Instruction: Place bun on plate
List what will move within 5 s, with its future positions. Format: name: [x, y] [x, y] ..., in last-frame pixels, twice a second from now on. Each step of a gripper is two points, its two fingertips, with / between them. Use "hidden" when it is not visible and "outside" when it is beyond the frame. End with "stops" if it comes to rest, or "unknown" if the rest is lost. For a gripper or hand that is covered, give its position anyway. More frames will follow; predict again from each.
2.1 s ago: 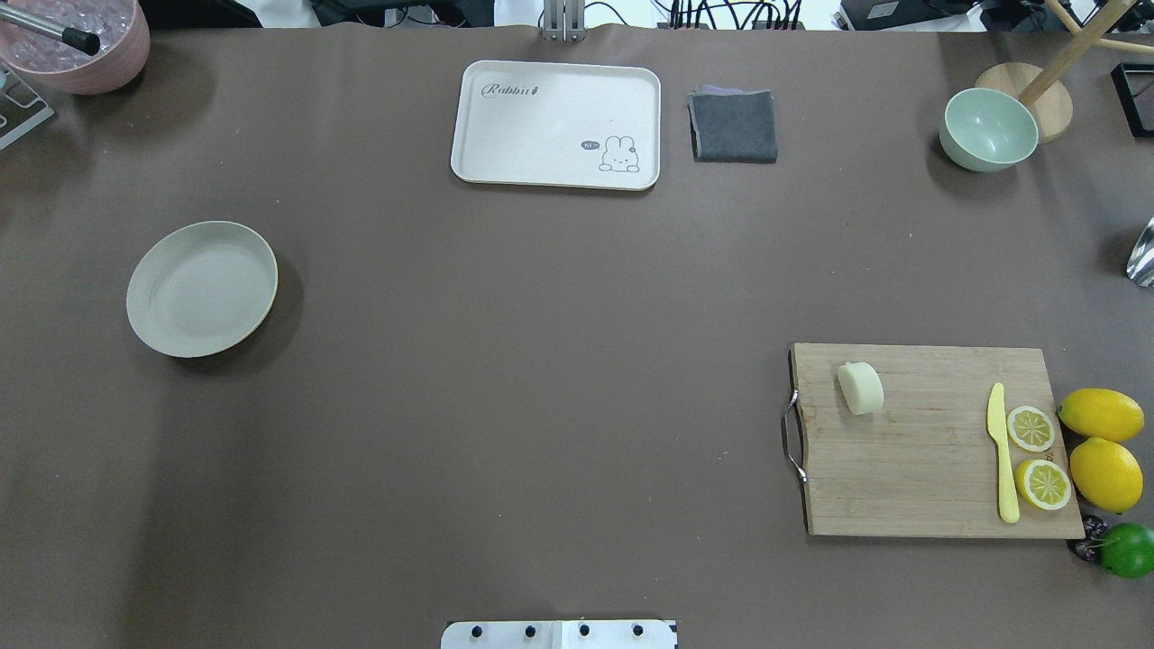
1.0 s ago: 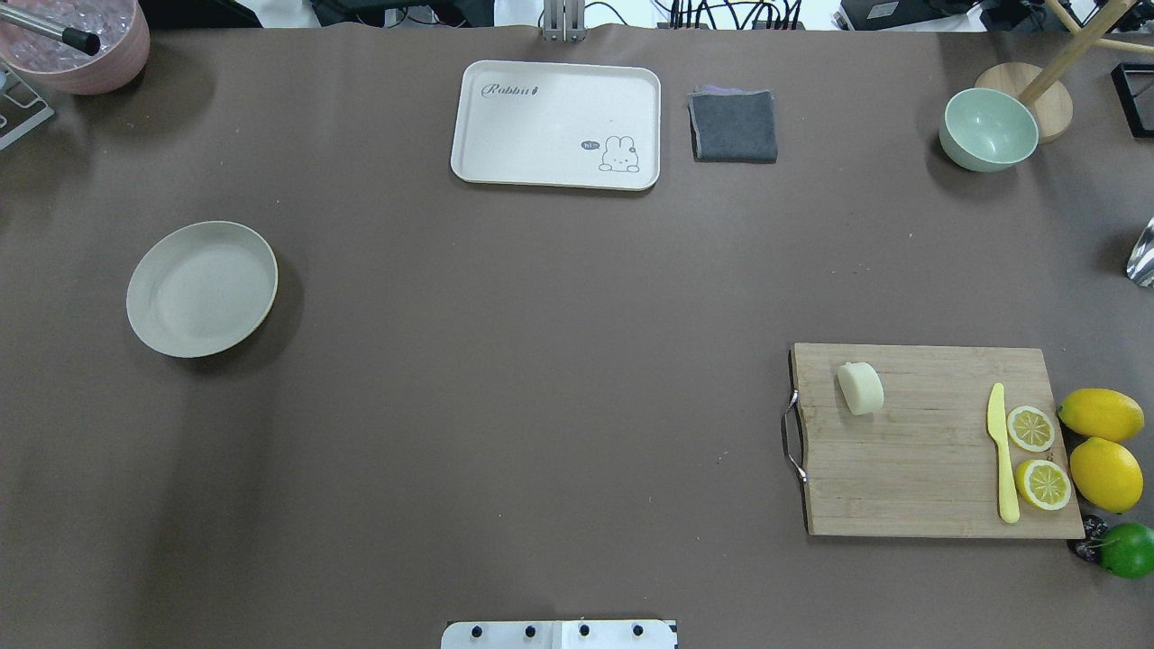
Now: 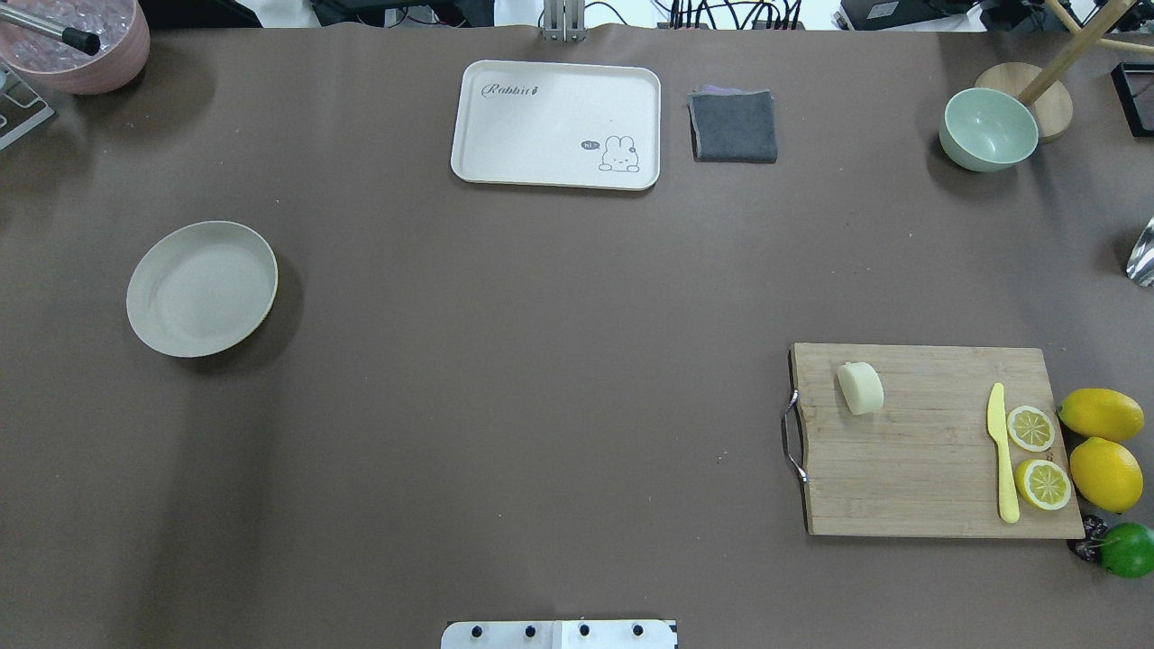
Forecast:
round cream plate: [202, 288] [202, 288] [202, 288] [202, 288] [202, 288] [202, 288] [202, 288] [202, 288] [202, 288] [231, 275] [327, 251]
robot's left gripper: outside outside outside outside outside outside/[3, 278] [39, 258]/[98, 262] [96, 261]/[150, 263] [119, 275]/[169, 278] [160, 275]/[175, 275] [242, 244]/[246, 243]

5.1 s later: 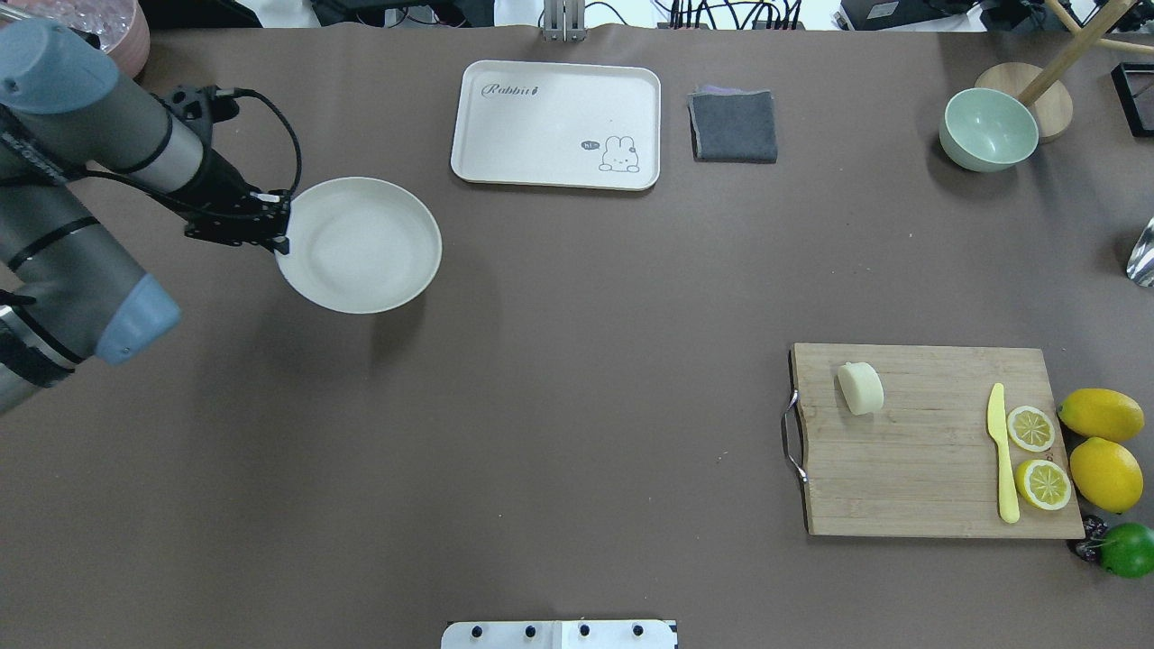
round cream plate: [357, 245] [518, 312] [570, 352] stops
small white bun: [860, 388] [860, 388] [860, 388] [860, 388] [860, 388] [860, 388] [860, 388] [858, 387] [840, 367] [758, 352] [613, 362]
robot's left gripper: [280, 248]/[283, 247] [448, 321]/[452, 320] [496, 363]/[499, 362] [496, 363]/[511, 358] [467, 354]/[529, 336] [464, 350]/[528, 331] [462, 347]/[526, 327] [460, 345]/[523, 325] [458, 346]/[522, 326] [350, 331]/[415, 315] [61, 308]/[134, 304]
robot's right gripper: outside outside [1071, 278]/[1131, 262] [1024, 296]/[1080, 280] [908, 330]/[970, 321] [846, 349]/[910, 344] [835, 378]/[891, 371] [839, 398]/[879, 392] [849, 381]/[856, 380] [765, 350]/[772, 349] [613, 367]/[619, 367]

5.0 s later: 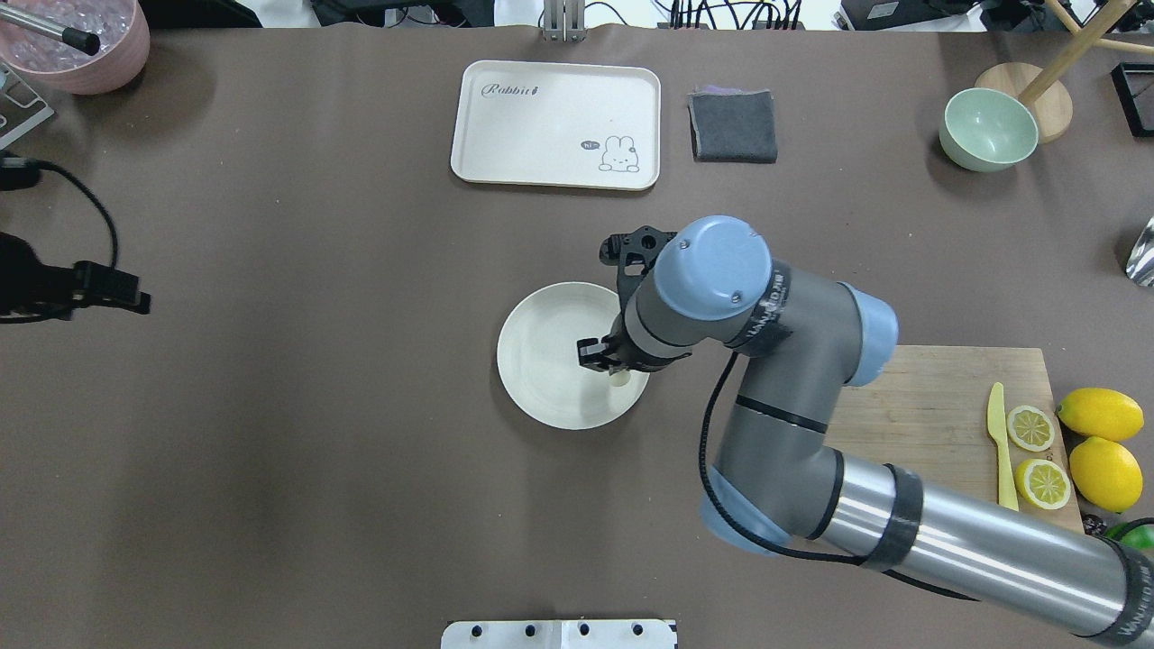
small white bun: [615, 362] [579, 359] stops
robot's left gripper: [75, 309]/[147, 304] outside outside outside outside outside outside outside outside outside outside
robot's right gripper: [619, 366]/[625, 366] [570, 371]/[576, 371] [573, 366]/[584, 366] [578, 368]/[595, 366] [572, 365]/[606, 362] [555, 350]/[621, 346] [677, 296]/[749, 299] [951, 264]/[1020, 251] outside outside outside

